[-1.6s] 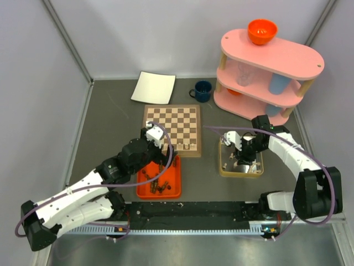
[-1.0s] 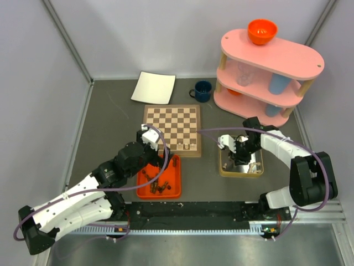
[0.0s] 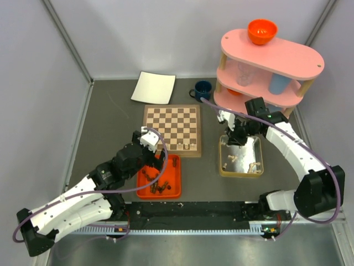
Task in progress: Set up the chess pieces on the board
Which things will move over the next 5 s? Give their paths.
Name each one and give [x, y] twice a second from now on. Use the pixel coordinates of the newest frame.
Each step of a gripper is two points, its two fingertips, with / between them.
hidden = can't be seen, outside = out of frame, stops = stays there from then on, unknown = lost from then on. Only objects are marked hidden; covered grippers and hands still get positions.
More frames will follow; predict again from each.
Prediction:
robot's left gripper: [149, 142]/[167, 153] [137, 137]/[156, 148] [136, 136]/[155, 147] stops
robot's right gripper: [227, 143]/[228, 142] [195, 133]/[195, 132] [191, 135]/[192, 134] [190, 138]/[191, 137] [190, 139]/[191, 137] [190, 140]/[191, 136] [190, 131]/[192, 126] [217, 138]/[220, 132] [230, 158]/[233, 153] stops

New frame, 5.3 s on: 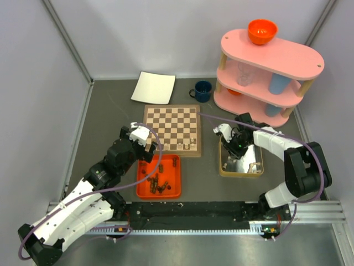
light wooden pawn: [234, 161] [232, 157] [227, 146] [226, 146] [225, 146] [224, 146] [217, 145] hidden hidden [186, 138] [186, 140]
robot's left gripper: [135, 135]/[154, 145] [159, 139]/[174, 149] [203, 143]/[210, 142] [221, 145]/[226, 143] [221, 148]/[225, 147] [223, 148]/[224, 148] [218, 148]/[219, 148] [189, 130]/[191, 130] [184, 134]/[185, 134] [185, 136]/[186, 137] [186, 138]/[187, 139]
robot's right gripper: [232, 158]/[234, 155] [233, 153]/[234, 152] [229, 147]/[230, 145] [225, 148]/[226, 146] [225, 148]/[225, 146] [225, 148]/[226, 147] [225, 151]/[229, 142] [232, 147]/[237, 138] stops

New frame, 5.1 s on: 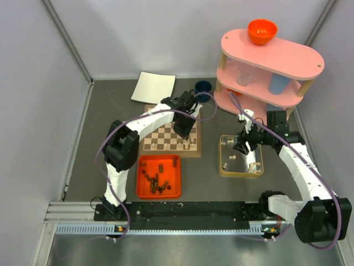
light wooden pawn: [232, 157] [232, 157] [232, 157] [232, 157] [232, 157] [232, 157] [232, 157] [232, 157] [228, 154] [222, 148] [220, 150]
robot's left gripper: [186, 138]/[187, 139] [185, 139]/[187, 140] [185, 139]/[187, 140] [184, 138]/[188, 140] [182, 129]/[190, 133] [156, 120]/[174, 125] [149, 132]/[166, 139] [151, 139]/[167, 146] [177, 145]/[185, 147] [211, 146]/[217, 145] [219, 148]/[223, 147]
robot's right gripper: [233, 147]/[239, 138] [233, 147]/[239, 138] [233, 147]/[239, 138] [233, 147]/[239, 138] [233, 147]/[239, 138] [236, 162]/[239, 151] [236, 165]/[236, 155] [234, 159]/[234, 155] [232, 154]/[233, 152] [222, 151]/[222, 149] [221, 152]/[221, 150]

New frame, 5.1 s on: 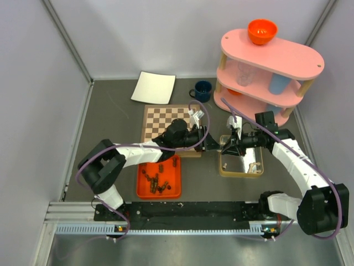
light wooden pawn: [220, 150] [220, 151] [220, 150] [220, 150] [220, 150] [220, 150] hidden hidden [179, 140] stops
robot's left gripper: [220, 148]/[223, 147] [220, 149]/[222, 148] [220, 149]/[222, 149] [220, 150]/[222, 150] [220, 150]/[221, 150] [213, 149]/[213, 149] [180, 130]/[180, 130] [178, 132]/[178, 132] [179, 137]/[179, 137] stops
robot's right gripper: [221, 152]/[221, 150] [221, 151]/[221, 150] [222, 151]/[222, 149] [222, 151]/[222, 149] [222, 151]/[222, 149] [223, 154]/[225, 144] [229, 150]/[233, 140] stops

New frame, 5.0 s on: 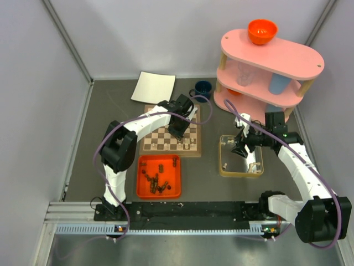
robot's left gripper: [179, 139]/[179, 139] [179, 139]/[180, 139] [179, 139]/[180, 139] [179, 139]/[180, 140] [178, 139]/[180, 140] [177, 138]/[181, 140] [175, 125]/[185, 130] [155, 115]/[173, 122] [141, 121]/[161, 128] [133, 127]/[153, 135] [130, 127]/[150, 135]
robot's right gripper: [231, 150]/[236, 139] [231, 150]/[236, 138] [231, 150]/[236, 138] [231, 150]/[236, 139] [231, 150]/[236, 139] [231, 150]/[236, 139] [231, 150]/[236, 139] [231, 150]/[235, 139] [231, 152]/[236, 140] [232, 152]/[237, 140] [236, 150]/[244, 142]

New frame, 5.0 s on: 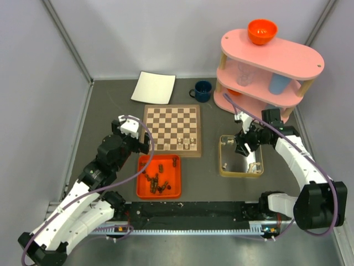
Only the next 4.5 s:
tall light wooden chess piece: hidden [240, 143] [240, 143] [240, 142] [239, 142] [237, 142] [236, 141] [232, 142] [227, 145] [223, 147]
robot's left gripper: [130, 127]/[150, 135] [130, 127]/[150, 135] [130, 128]/[150, 136] [130, 128]/[150, 136] [134, 129]/[154, 138] [135, 129]/[154, 138] [136, 129]/[155, 139] [154, 135]/[169, 147] [195, 141]/[204, 140] [218, 144]/[225, 142]
robot's right gripper: [236, 151]/[243, 142] [241, 143]/[246, 141] [240, 146]/[244, 145] [242, 146]/[242, 145] [240, 153]/[244, 150] [237, 147]/[241, 145] [240, 145]/[241, 144] [237, 145]/[238, 145] [227, 148]/[228, 147] [225, 151]/[225, 150]

